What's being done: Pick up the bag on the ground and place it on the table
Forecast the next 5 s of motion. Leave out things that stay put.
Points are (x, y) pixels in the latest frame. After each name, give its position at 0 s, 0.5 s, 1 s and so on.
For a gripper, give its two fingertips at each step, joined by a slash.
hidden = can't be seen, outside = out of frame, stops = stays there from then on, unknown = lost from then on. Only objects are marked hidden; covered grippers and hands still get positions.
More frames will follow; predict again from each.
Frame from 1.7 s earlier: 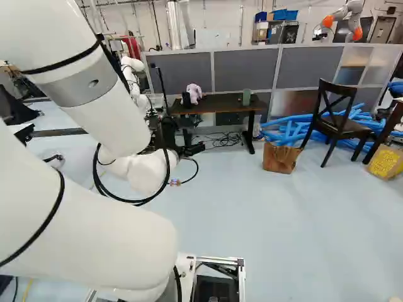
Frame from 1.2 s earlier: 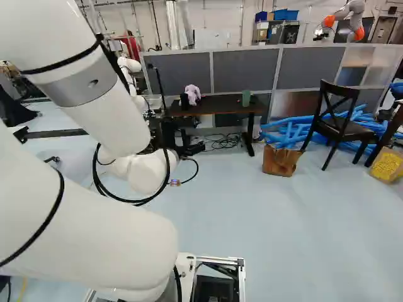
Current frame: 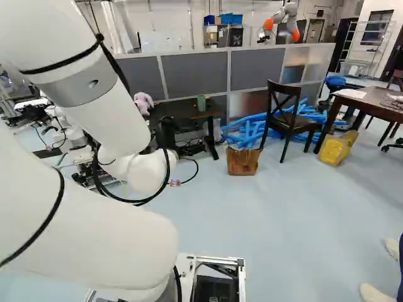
brown paper bag: (243, 162) (240, 167) (236, 174) (232, 181) (229, 190) (225, 199) (223, 205) stops
black gripper with orange fingertips: (149, 138)/(171, 138) (149, 138)/(171, 138) (149, 138)/(171, 138) (149, 138)/(171, 138) (149, 138)/(171, 138) (149, 138)/(171, 138) (150, 138)/(172, 138) (158, 141)/(171, 134) (167, 145)/(169, 129) (178, 147)/(178, 131) (187, 148)/(188, 134)

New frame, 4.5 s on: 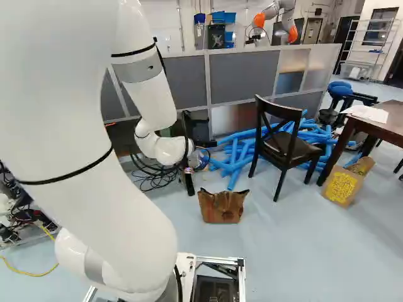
black gripper with orange fingertips: (178, 147)/(178, 131) (187, 148)/(188, 134) (194, 151)/(194, 138) (199, 154)/(199, 142) (203, 158)/(203, 147) (205, 163)/(205, 152) (207, 169)/(207, 158) (210, 175)/(210, 165) (213, 185)/(212, 175) (217, 193)/(215, 183) (223, 200)/(220, 190)

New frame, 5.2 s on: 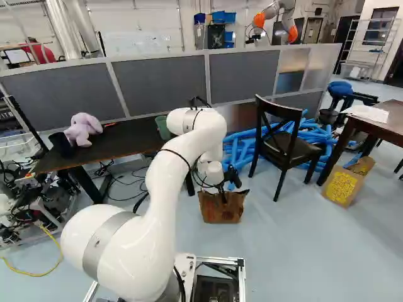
brown paper bag: (223, 206) (223, 206) (223, 206) (222, 207) (221, 208) (219, 210) (214, 212) (209, 215) (202, 218) (197, 221) (193, 222)
black gripper with orange fingertips: (225, 203)/(222, 193) (229, 208)/(226, 199) (229, 208)/(227, 202) (227, 205)/(226, 200) (225, 202)/(224, 199) (222, 200)/(221, 198) (217, 201)/(216, 199) (212, 204)/(211, 201) (207, 207)/(206, 204) (202, 209)/(201, 206) (198, 210)/(197, 208)

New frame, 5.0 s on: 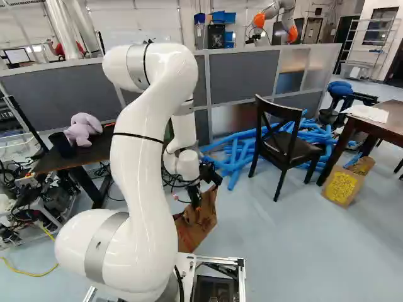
brown paper bag: (193, 222) (192, 222) (191, 220) (190, 216) (188, 214) (187, 211) (186, 209) (185, 205) (184, 201) (182, 195) (180, 190)
black gripper with orange fingertips: (198, 210)/(197, 208) (196, 209)/(196, 207) (196, 207)/(195, 204) (195, 203)/(194, 201) (193, 200)/(193, 197) (192, 197)/(192, 194) (192, 193)/(191, 191) (192, 190)/(192, 187) (193, 187)/(192, 184) (193, 183)/(192, 180) (193, 177)/(192, 174)

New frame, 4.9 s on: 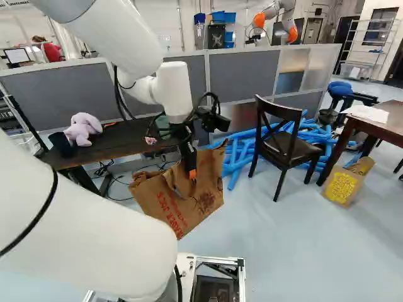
brown paper bag: (181, 191) (179, 185) (177, 176) (178, 173) stops
black gripper with orange fingertips: (193, 178)/(192, 176) (192, 172)/(192, 169) (192, 162)/(192, 159) (191, 159)/(191, 156) stops

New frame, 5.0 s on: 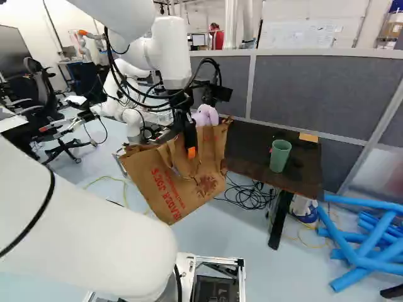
brown paper bag: (178, 171) (178, 172) (183, 169) (189, 160) (196, 154) (202, 145) (210, 137) (217, 133) (222, 130) (225, 128) (226, 126)
black gripper with orange fingertips: (191, 158)/(191, 155) (192, 158)/(192, 155) (194, 155)/(194, 152) (199, 149)/(199, 146) (205, 143)/(205, 140) (210, 135)/(210, 132) (217, 127)/(217, 124) (224, 123)/(224, 120) (228, 120)/(228, 117) (231, 117)/(231, 115) (232, 116)/(232, 113)

